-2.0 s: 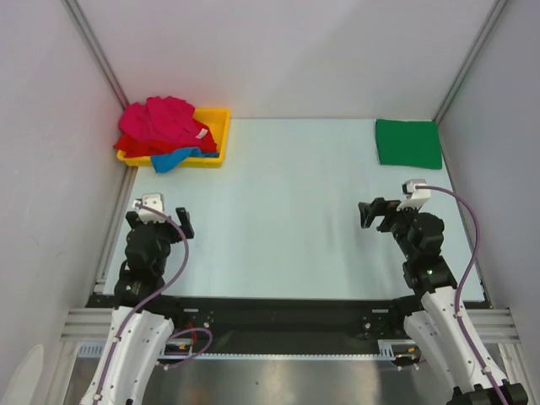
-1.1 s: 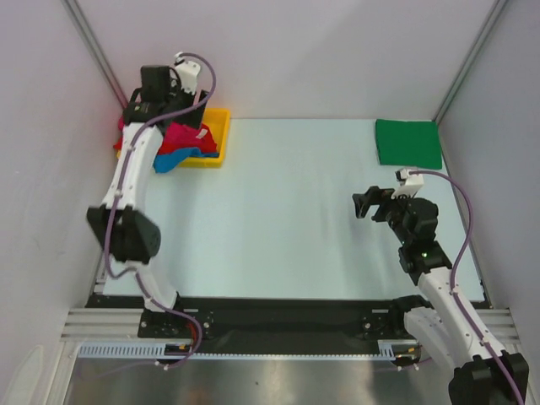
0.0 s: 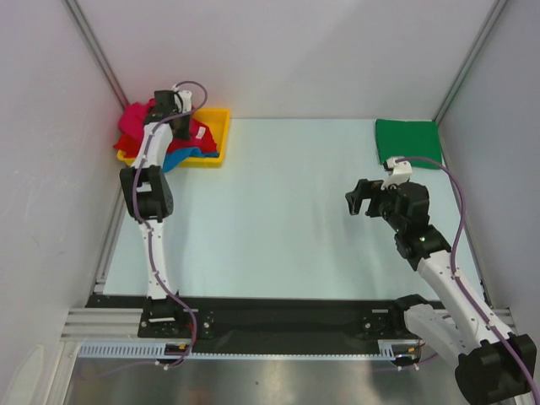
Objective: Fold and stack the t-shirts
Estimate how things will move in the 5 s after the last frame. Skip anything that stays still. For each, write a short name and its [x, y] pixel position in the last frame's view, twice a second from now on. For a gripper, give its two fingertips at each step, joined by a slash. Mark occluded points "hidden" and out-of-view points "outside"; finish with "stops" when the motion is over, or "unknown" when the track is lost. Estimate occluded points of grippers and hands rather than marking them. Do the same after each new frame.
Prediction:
pink t-shirt: [162, 121] [164, 122] [220, 123] [278, 236] [280, 240] [280, 240] [276, 227] [258, 166] [223, 161] [261, 193] [264, 196]
robot's left gripper: [188, 137]/[189, 137] [178, 100]/[178, 100] [217, 67]/[217, 67] [262, 176]/[262, 176] [240, 155]/[260, 164] [268, 227]/[278, 248] [269, 241]/[270, 241] [223, 136]/[223, 136] [191, 80]/[192, 81] [243, 134]/[262, 143] [218, 234]/[227, 255]
robot's right gripper: [347, 194]/[375, 192] [345, 187]/[373, 183] [328, 168]/[356, 158] [325, 193]/[348, 184] [321, 217]/[335, 215] [308, 208]/[323, 208] [309, 210]/[309, 210] [332, 158]/[332, 158] [325, 161]/[325, 161] [342, 195]/[342, 195] [355, 205]/[355, 205]

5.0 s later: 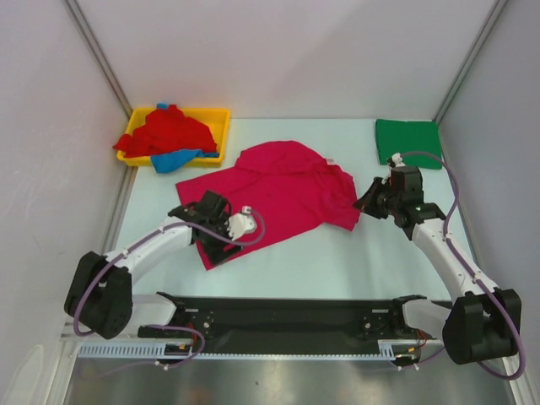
pink t-shirt: [264, 196] [265, 196] [313, 187] [303, 131] [319, 78] [310, 169] [314, 205] [308, 198] [307, 194] stops
robot's left gripper: [214, 240]/[224, 261] [215, 254]/[216, 256] [213, 157]/[213, 157] [205, 54]/[205, 55] [203, 41]/[203, 41] [219, 201]/[219, 201] [207, 258]/[207, 258] [215, 219]/[215, 220] [216, 196]/[217, 198] [202, 178]/[219, 198] [209, 214]/[220, 235]
robot's right gripper: [355, 205]/[355, 205] [361, 205]/[361, 205] [407, 142]/[407, 142] [416, 42]/[416, 42] [471, 26]/[471, 26] [411, 210]/[411, 210] [385, 260]/[385, 260] [360, 217]/[360, 217] [355, 190]/[355, 190] [363, 175]/[385, 179] [388, 222]/[404, 235]

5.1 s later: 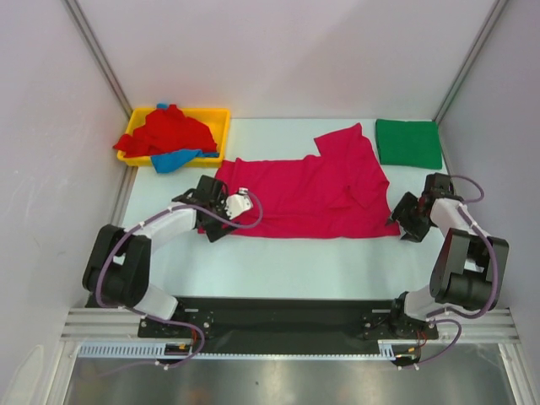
pink t-shirt: [307, 193] [307, 202] [303, 216] [297, 226] stops
robot's left gripper: [209, 213]/[219, 234] [211, 226]/[211, 226] [198, 265]/[198, 265] [189, 229]/[199, 251] [234, 192]/[249, 209] [215, 203]/[233, 219] [208, 199]/[227, 215] [208, 199]/[227, 214] [209, 197]/[227, 213] [209, 198]/[227, 214] [188, 192]/[206, 201]
robot's right gripper: [387, 225]/[402, 237] [399, 234]/[399, 234] [401, 250]/[402, 252] [394, 225]/[408, 234] [353, 239]/[358, 242] [339, 233]/[343, 236] [319, 202]/[330, 206] [375, 222]/[382, 228] [370, 227]/[377, 234] [370, 207]/[377, 216] [380, 177]/[388, 186]

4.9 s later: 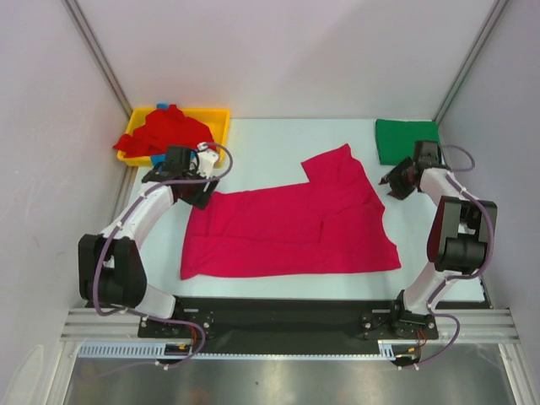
pink t-shirt: [297, 226] [297, 226] [297, 226] [294, 229] [286, 234] [289, 242] [289, 244] [283, 233] [287, 237] [288, 242] [289, 242]
robot's left gripper: [190, 193]/[208, 203] [186, 191]/[203, 198] [197, 192]/[206, 195] [195, 191]/[195, 191] [185, 193]/[185, 193] [185, 218]/[185, 218] [181, 217]/[181, 217] [182, 186]/[182, 186] [184, 206]/[184, 206] [180, 220]/[187, 228] [213, 200]/[219, 208]
robot's right gripper: [380, 183]/[388, 192] [354, 152]/[366, 157] [347, 165]/[354, 168] [363, 162]/[363, 162] [376, 193]/[376, 193] [373, 241]/[373, 241] [379, 244]/[379, 244] [383, 198]/[383, 198] [382, 224]/[382, 224] [374, 242]/[382, 249] [378, 236]/[386, 242]

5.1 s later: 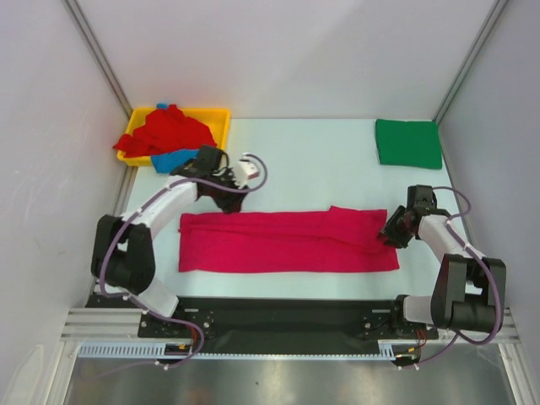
pink t-shirt: [289, 242] [289, 242] [289, 242] [288, 242] [287, 243] [287, 243] [287, 243] [282, 240] [274, 235] [273, 215] [281, 205]
robot's left gripper: [234, 201]/[241, 210] [305, 218]/[309, 228] [318, 231]/[320, 236] [316, 243]/[316, 243] [312, 242]/[312, 242] [307, 224]/[311, 235] [221, 207]/[227, 213] [204, 214]/[214, 221] [198, 209]/[210, 217] [203, 222]/[215, 229] [225, 231]/[233, 240]
robot's right gripper: [379, 237]/[385, 242] [381, 241]/[381, 241] [380, 244]/[380, 244] [380, 246]/[380, 246] [379, 249]/[379, 249] [384, 241]/[397, 254] [389, 254]/[397, 268] [392, 262]/[392, 262] [368, 203]/[368, 203] [332, 140]/[332, 140] [335, 125]/[341, 130]

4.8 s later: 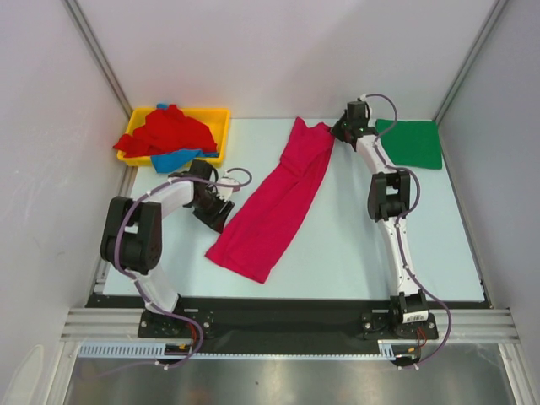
pink t-shirt: [276, 204] [287, 205] [295, 214] [295, 217] [294, 218] [295, 220] [295, 221] [296, 217] [298, 200] [300, 189] [300, 187]
robot's left gripper: [212, 224]/[222, 232] [238, 243]/[244, 252] [263, 270]/[265, 280] [248, 258]/[251, 275] [234, 257]/[231, 278] [263, 276]/[251, 295] [263, 293]/[248, 303] [264, 299]/[264, 299] [277, 250]/[277, 250] [280, 199]/[280, 199] [281, 191]/[281, 191]
robot's right gripper: [332, 132]/[332, 132] [343, 121]/[352, 128] [360, 123]/[374, 131] [325, 234]/[341, 239] [306, 290]/[314, 292] [320, 286]/[320, 286] [313, 287]/[322, 291] [318, 298]/[318, 298] [325, 258]/[325, 258] [325, 208]/[325, 208] [322, 199]/[329, 204]

